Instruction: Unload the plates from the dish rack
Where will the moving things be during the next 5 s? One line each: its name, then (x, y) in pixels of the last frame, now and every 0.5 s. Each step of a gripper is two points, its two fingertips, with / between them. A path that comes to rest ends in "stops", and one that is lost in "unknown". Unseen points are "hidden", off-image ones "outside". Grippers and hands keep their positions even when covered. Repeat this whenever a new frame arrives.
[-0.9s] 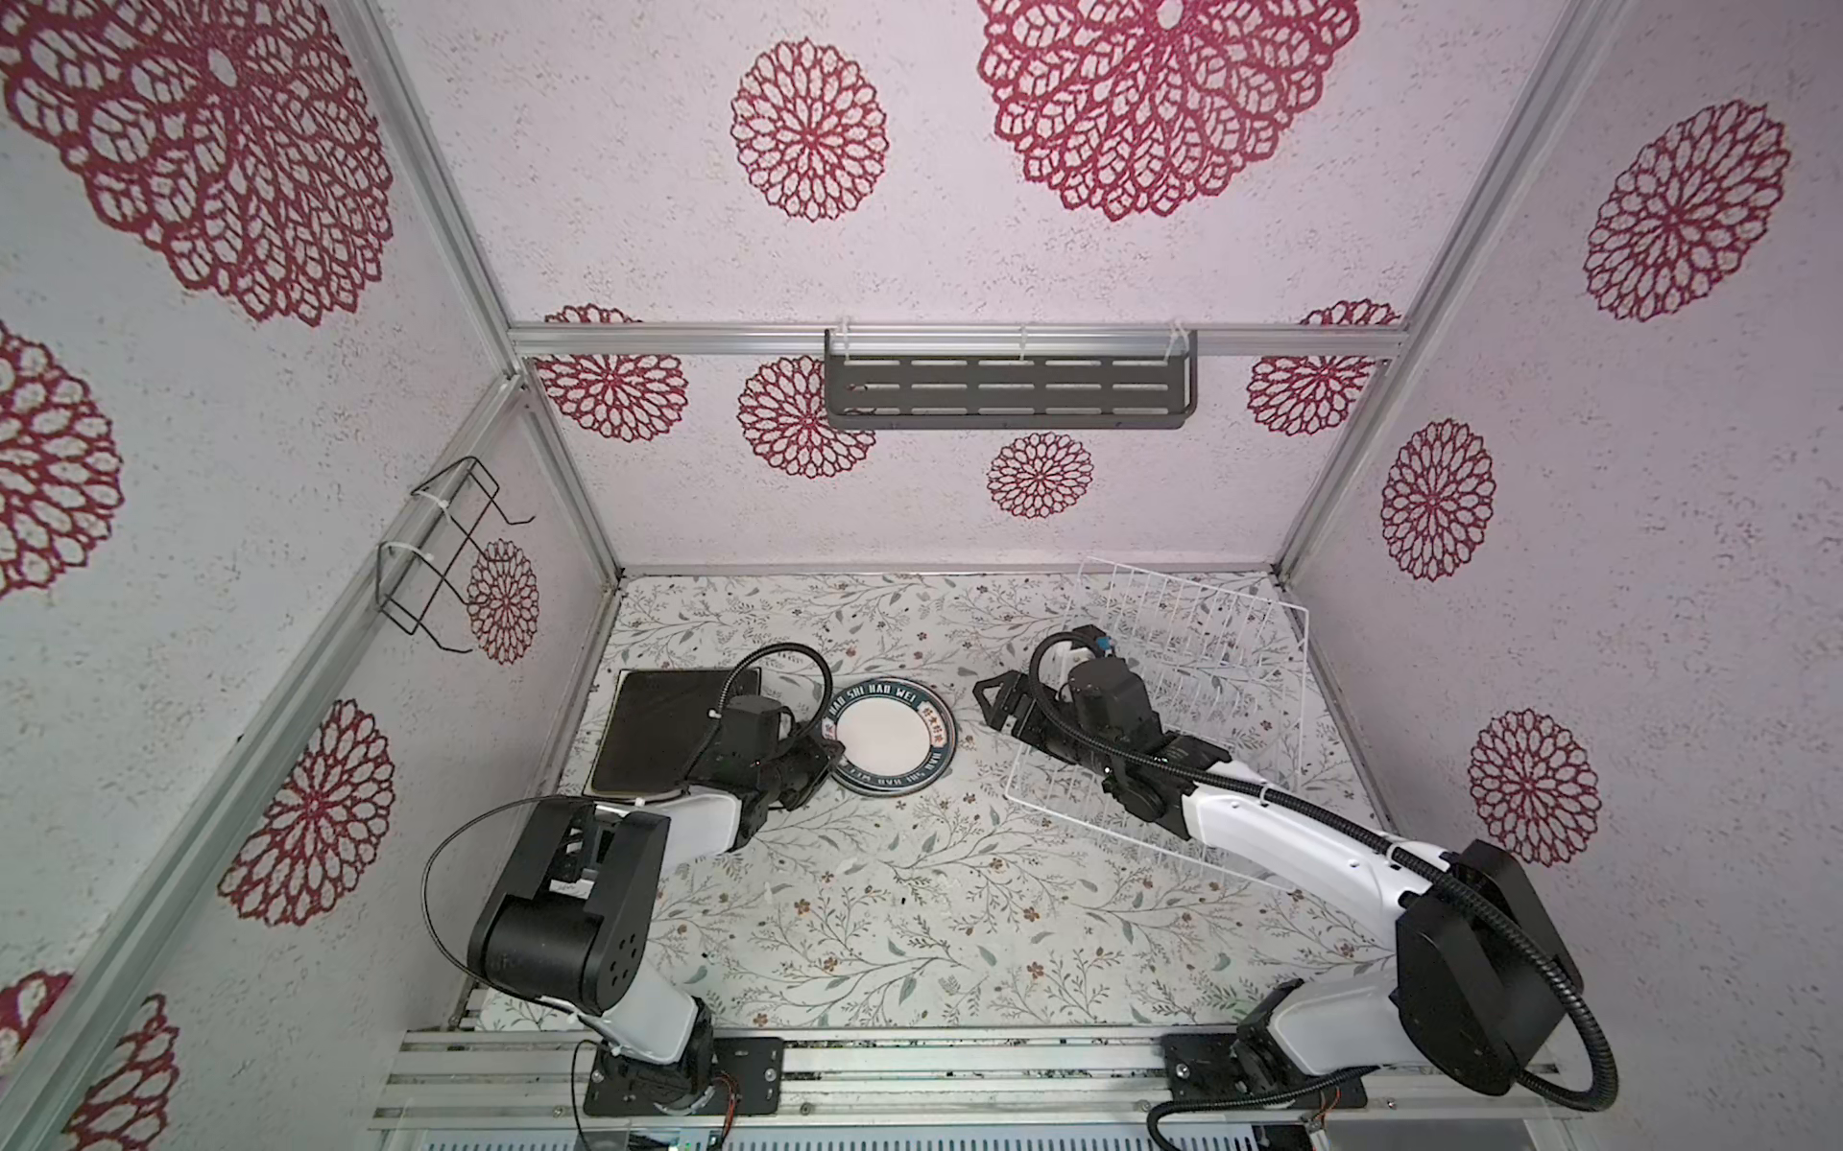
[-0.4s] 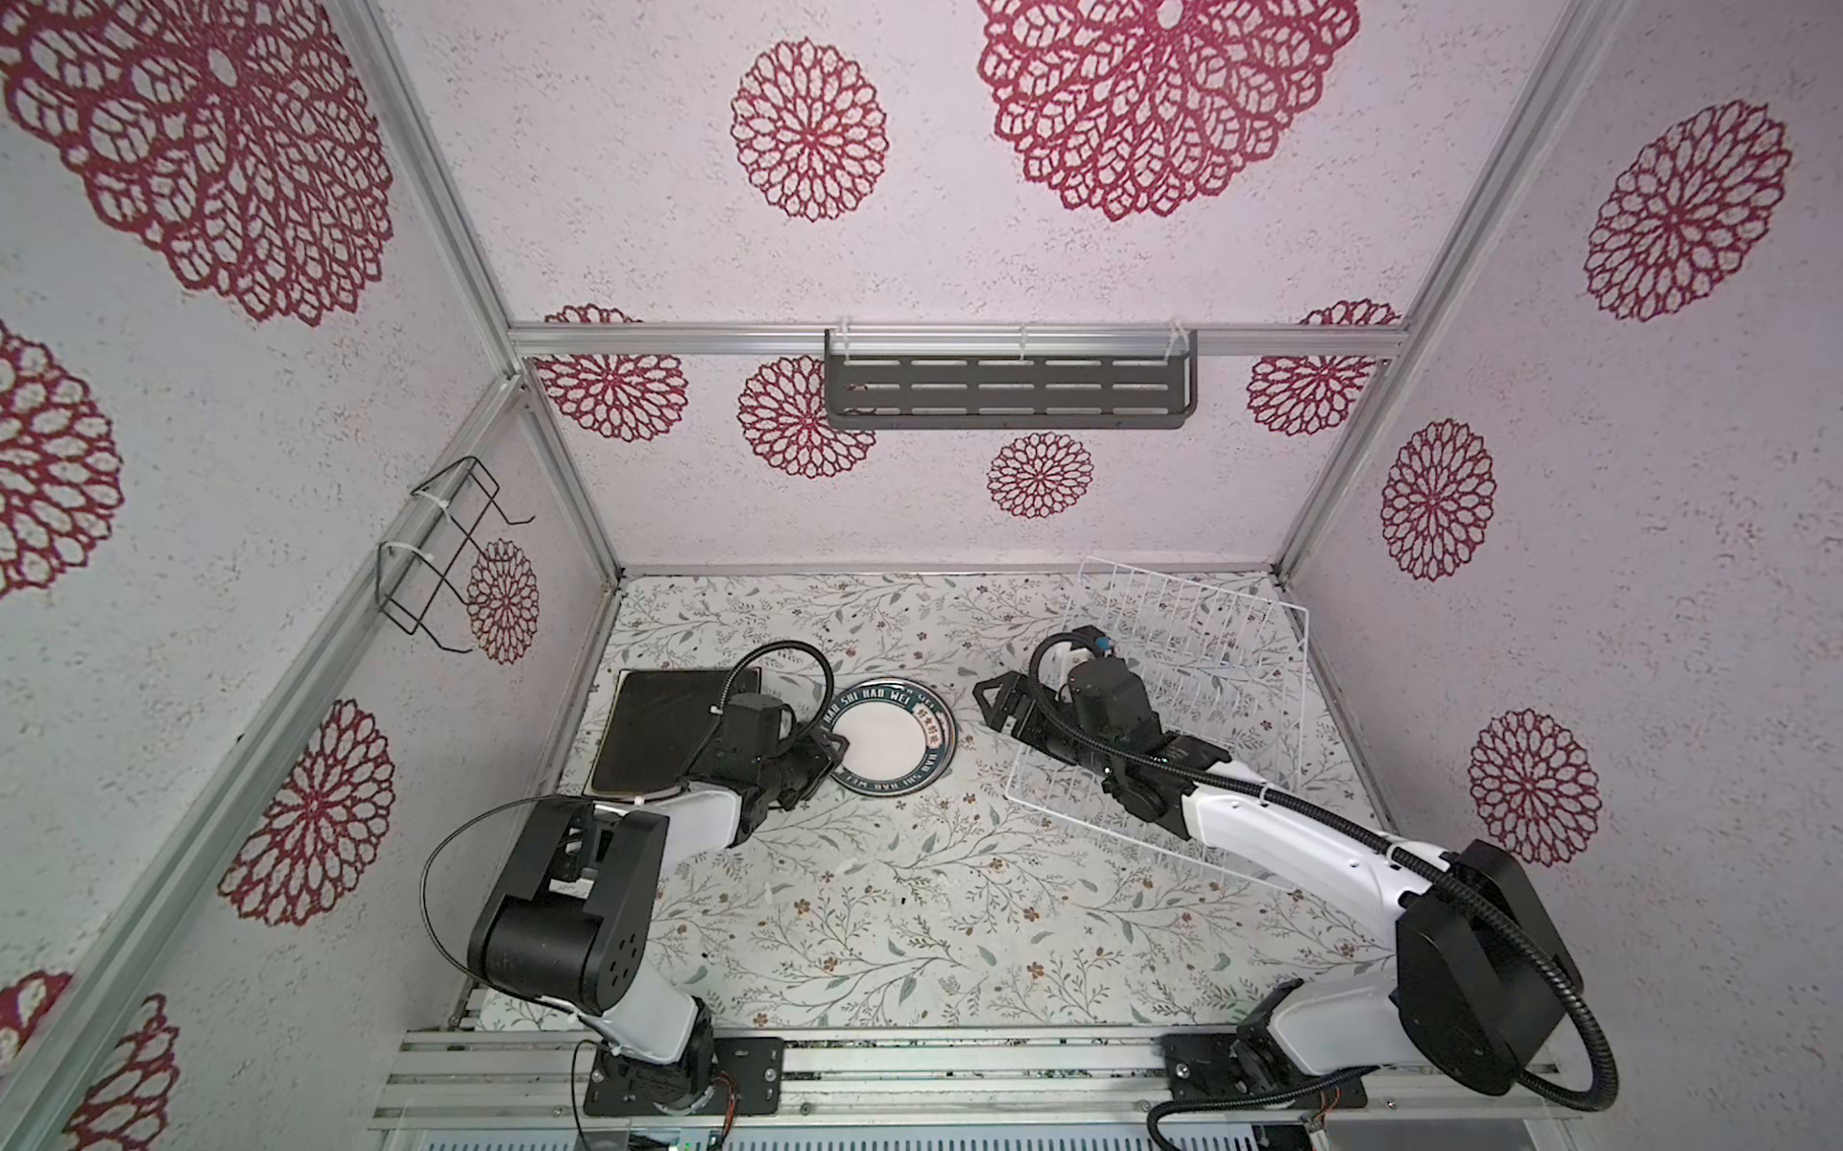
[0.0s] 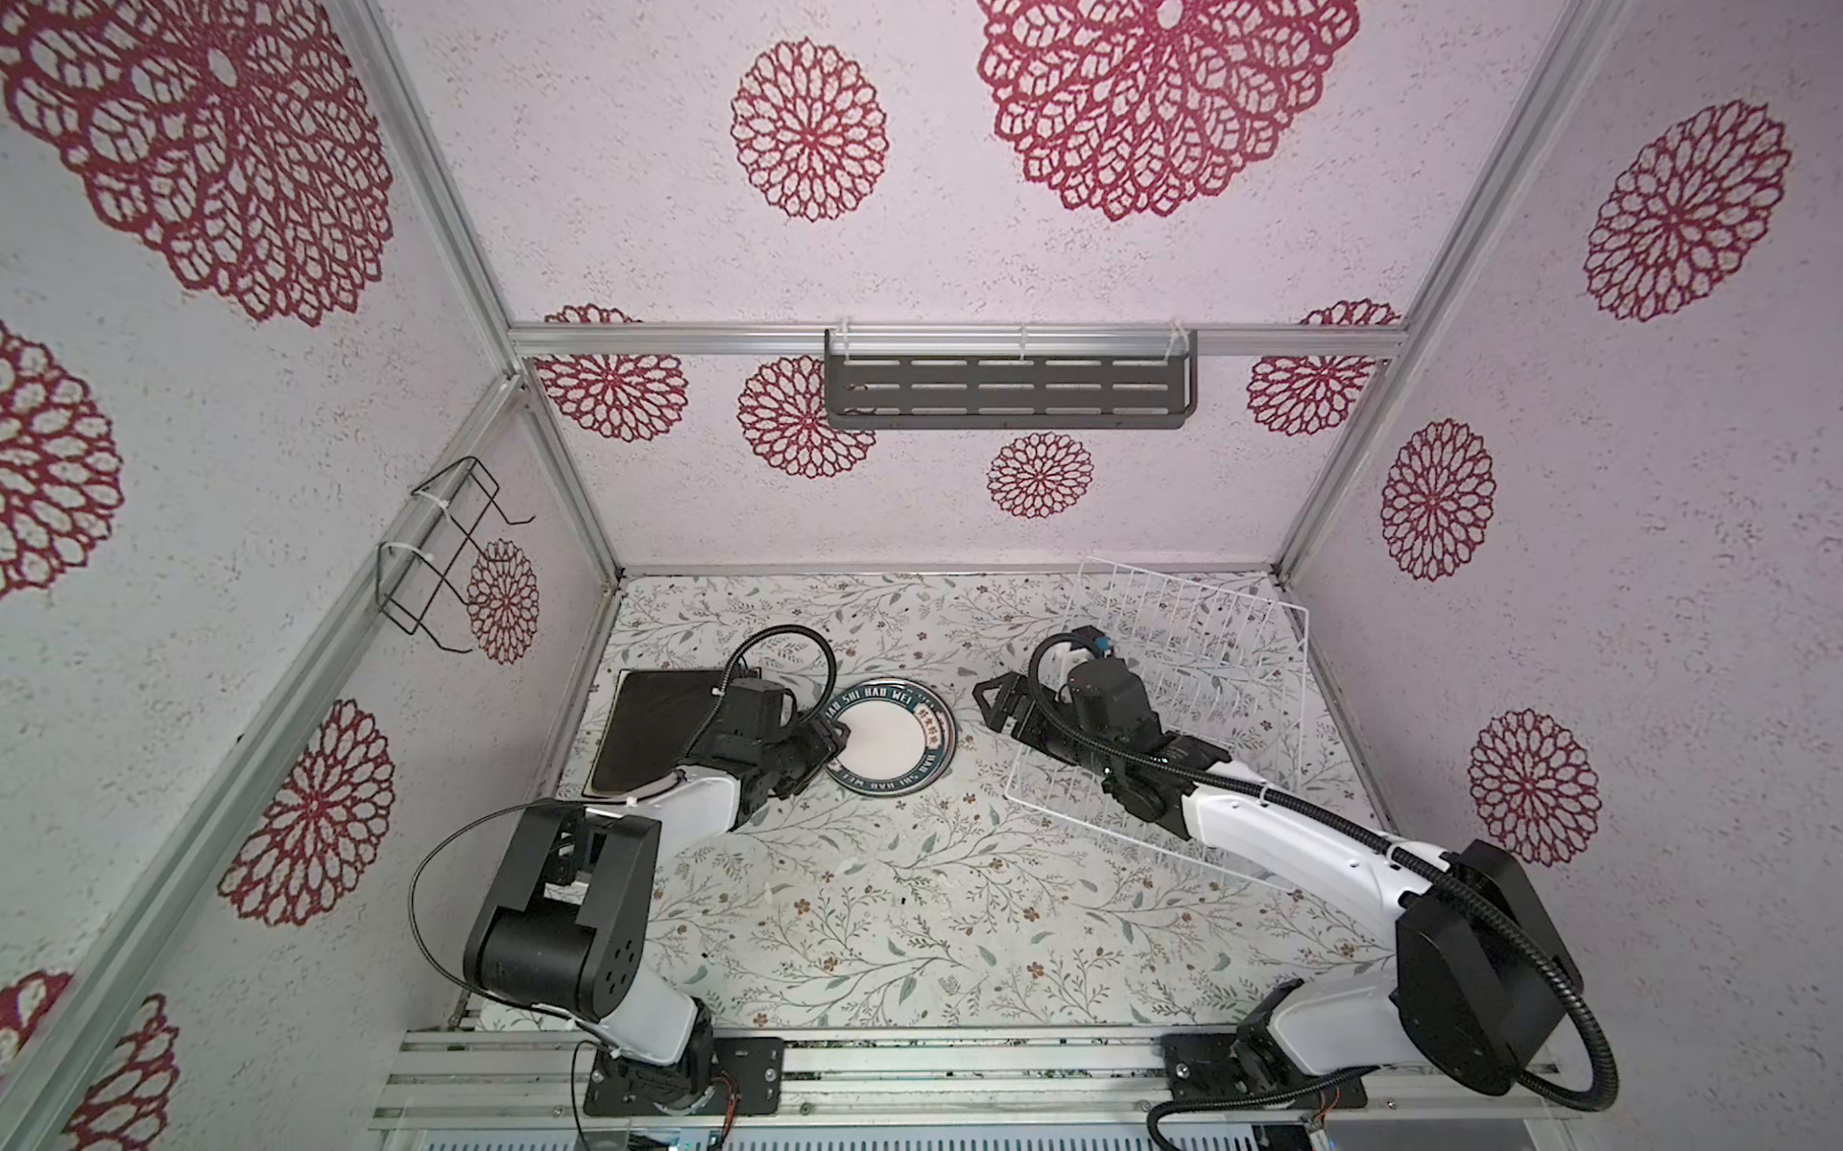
robot's left gripper: (822, 756)/(848, 730) (825, 752)/(858, 723) (816, 761)/(856, 727) (822, 758)/(862, 723) (828, 757)/(867, 721) (810, 743)/(859, 702) (744, 696)/(806, 661) (682, 724)/(755, 695) (665, 732)/(741, 709) (631, 731)/(714, 708) (633, 745)/(709, 723)
robot's right gripper: (975, 691)/(1027, 716) (975, 692)/(1027, 717) (976, 693)/(1029, 718) (977, 693)/(1030, 718) (977, 693)/(1030, 718) (980, 691)/(1036, 715) (1030, 685)/(1087, 704) (1094, 686)/(1159, 700) (1119, 704)/(1191, 708) (1135, 707)/(1211, 711) (1148, 701)/(1226, 708)

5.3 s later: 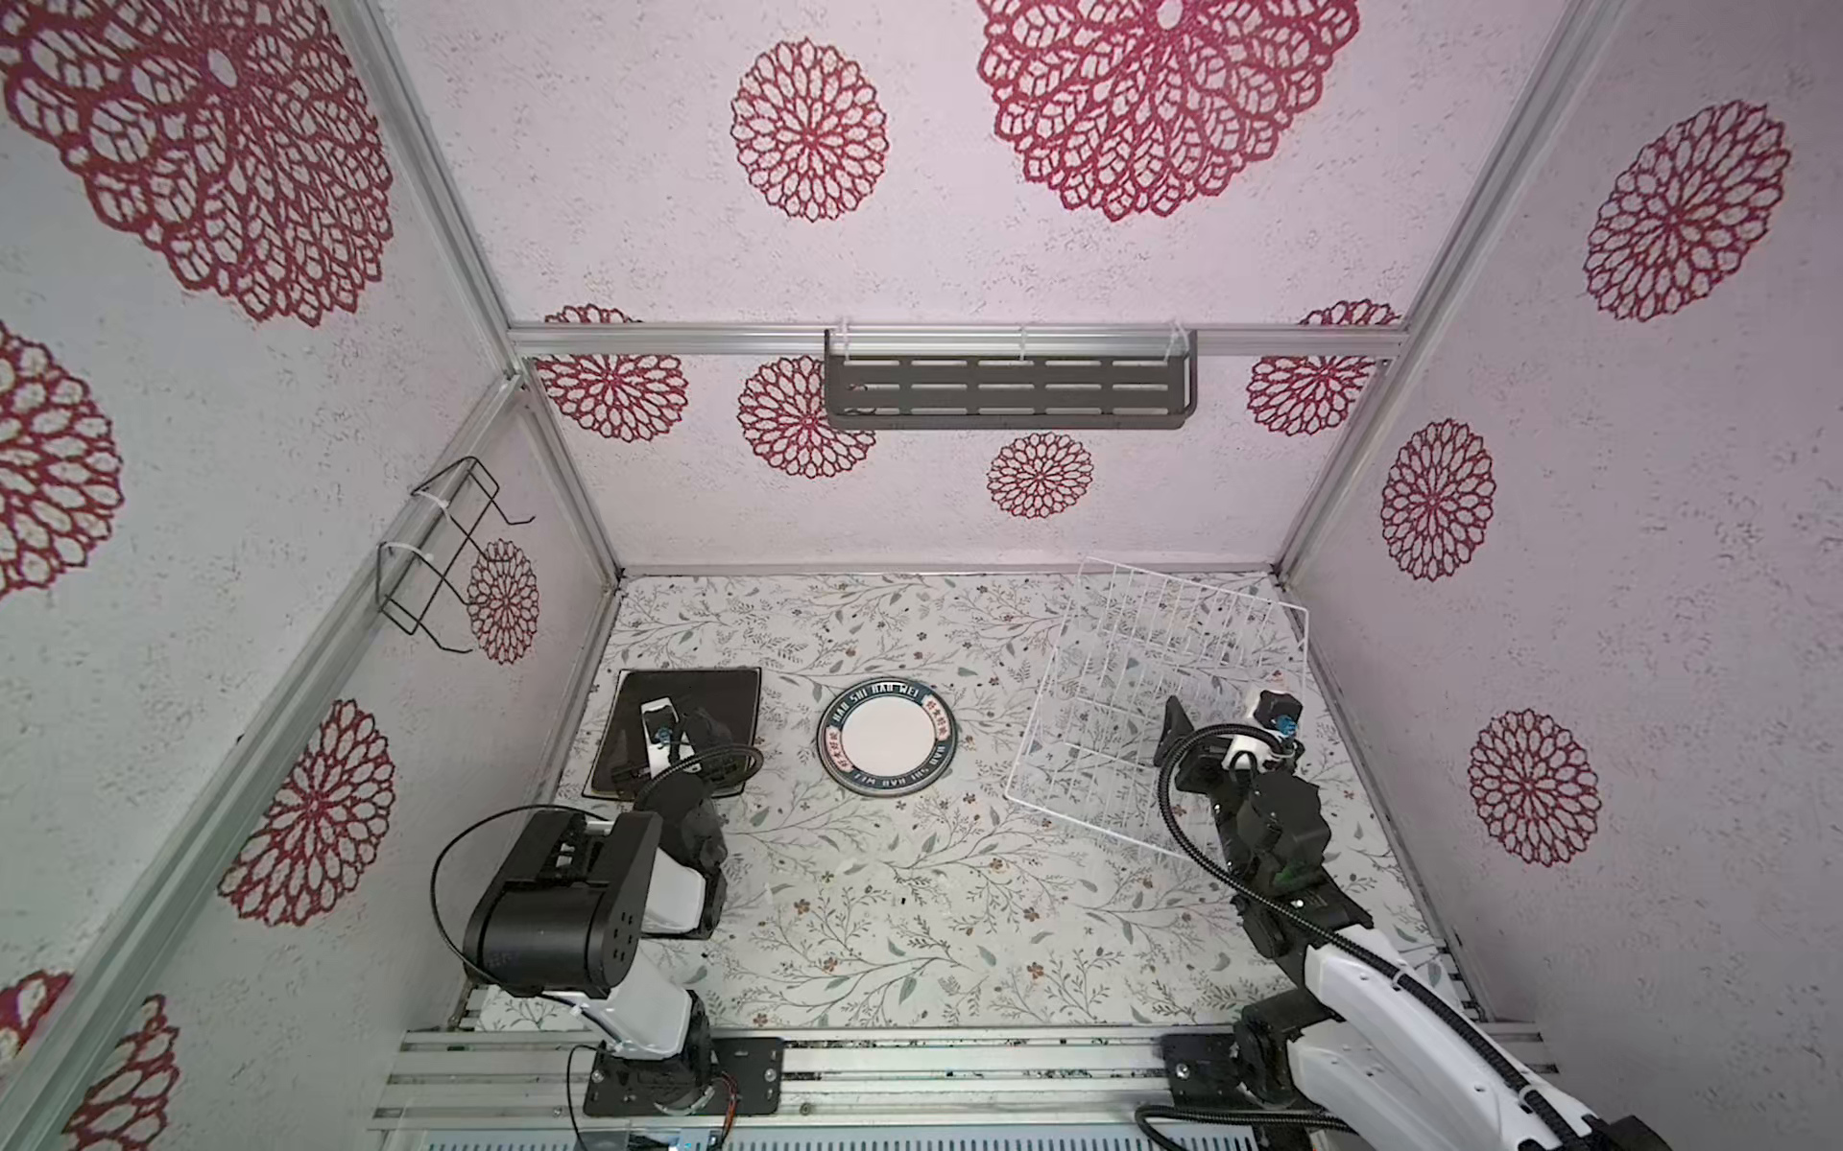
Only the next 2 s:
robot's right gripper: (1170, 702)/(1249, 713) (1190, 737)/(1270, 750) (1185, 734)/(1260, 743) stops

